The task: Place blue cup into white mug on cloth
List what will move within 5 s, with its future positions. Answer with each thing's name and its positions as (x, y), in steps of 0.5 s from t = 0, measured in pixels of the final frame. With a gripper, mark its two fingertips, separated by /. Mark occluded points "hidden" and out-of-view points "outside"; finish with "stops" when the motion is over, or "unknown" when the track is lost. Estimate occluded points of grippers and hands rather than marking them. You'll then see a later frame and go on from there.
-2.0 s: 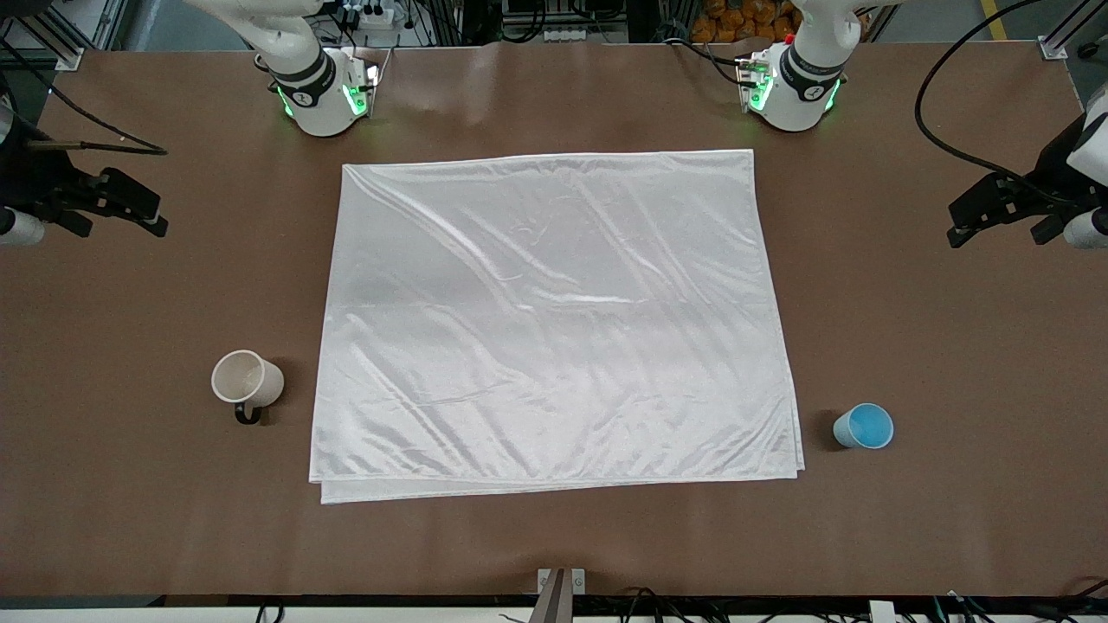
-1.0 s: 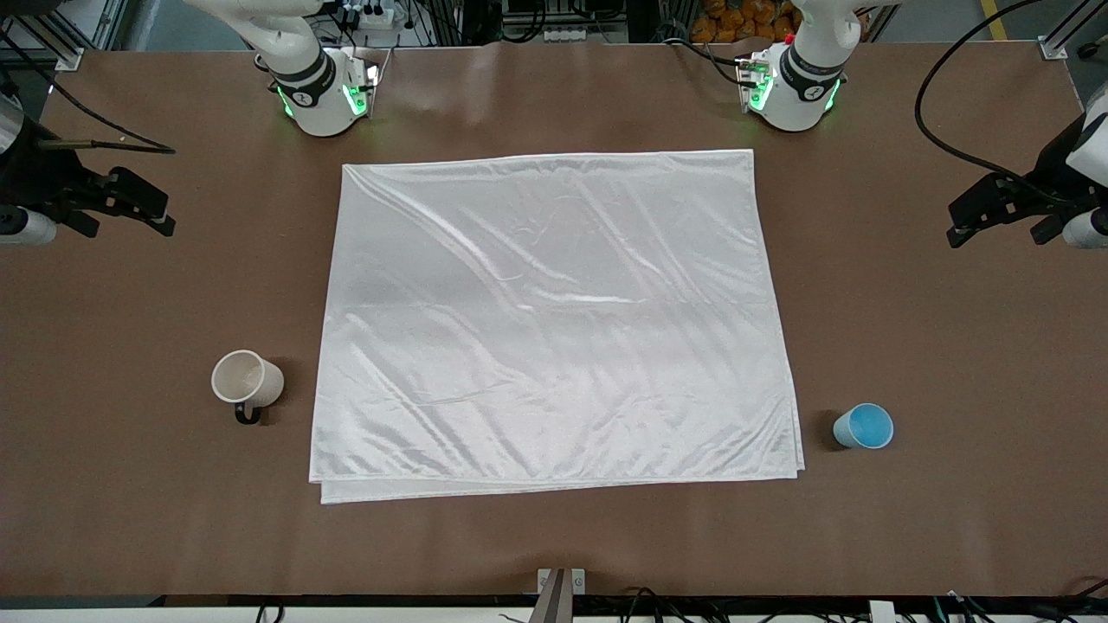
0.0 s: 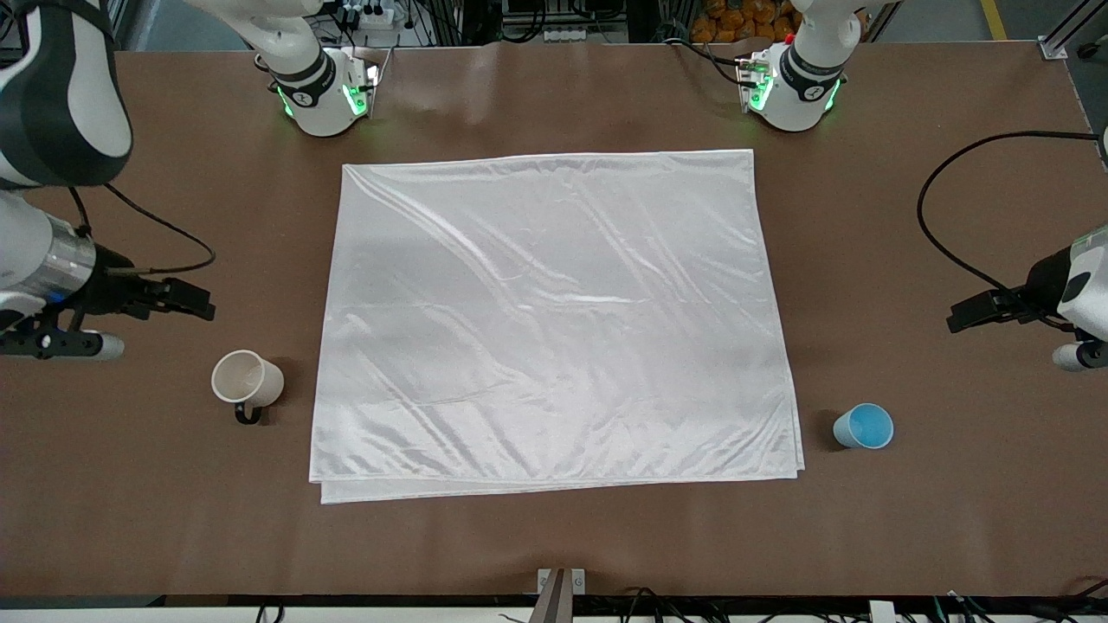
white mug: (248, 381) (248, 381) (248, 381) (248, 381) (249, 380) (254, 378) (282, 369) (372, 355) (462, 343) (523, 331) (537, 331)
blue cup: (864, 426) (864, 426) (864, 426) (864, 426) (864, 426) (864, 426) (864, 426) (864, 421) (874, 427) (893, 417) (904, 403)
left gripper: (213, 318)/(147, 318) (240, 373)/(194, 374) (254, 410)/(234, 407) (258, 416)/(241, 416) (258, 419)/(242, 417) (267, 417)/(251, 416) (296, 414)/(282, 412) (381, 398)/(369, 395) (462, 388)/(452, 382) (516, 374)/(505, 367) (530, 370)/(518, 363)
right gripper: (950, 331)/(1021, 324) (925, 362)/(987, 354) (895, 391)/(949, 385) (885, 408)/(930, 403) (870, 416)/(909, 411) (866, 419)/(899, 415) (866, 421)/(893, 417) (874, 419)/(895, 417) (883, 424)/(904, 422) (904, 415)/(925, 414) (914, 401)/(937, 400)

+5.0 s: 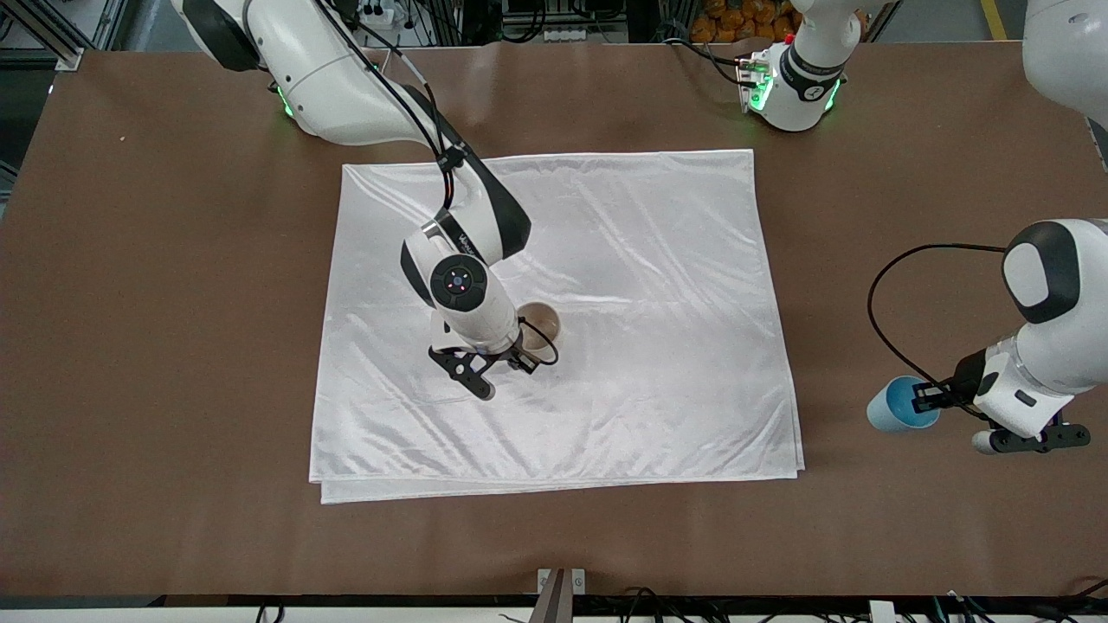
blue cup: (904, 403) (901, 393) (853, 369) (738, 336) (639, 314) (571, 308) (543, 314) (533, 323) (532, 330) stops
left gripper: (530, 370)/(518, 363) (525, 376)/(503, 361) (487, 393)/(452, 373) (399, 412)/(357, 397) (317, 414)/(270, 407) (290, 401)/(239, 399) (259, 366)/(200, 363) (230, 314)/(161, 313) (201, 271)/(127, 272) (186, 253)/(108, 255) (182, 247)/(103, 252)
right gripper: (914, 401)/(937, 400) (914, 390)/(937, 388) (863, 364)/(886, 365) (746, 328)/(765, 333) (637, 304)/(655, 315) (568, 298)/(584, 310) (537, 305)/(552, 317) (526, 313)/(540, 325) (525, 319)/(539, 331) (518, 322)/(542, 335) (551, 318)/(585, 331)

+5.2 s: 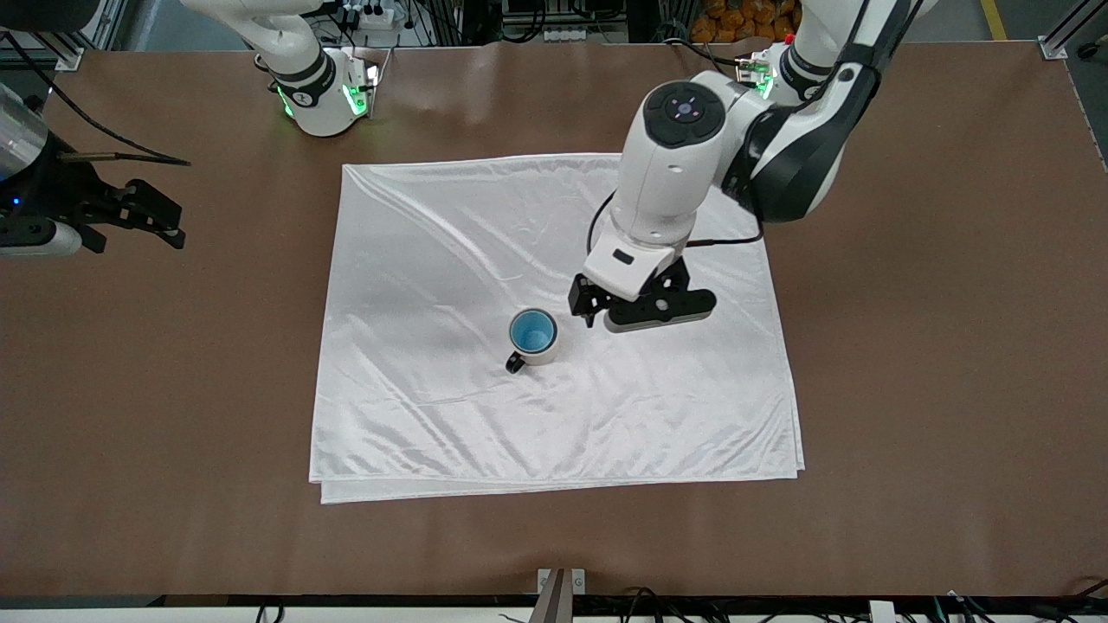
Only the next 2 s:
right gripper: (575, 315)/(613, 327) (717, 313)/(772, 305) (856, 300)/(934, 288) (910, 296)/(991, 288) (913, 286)/(992, 279)

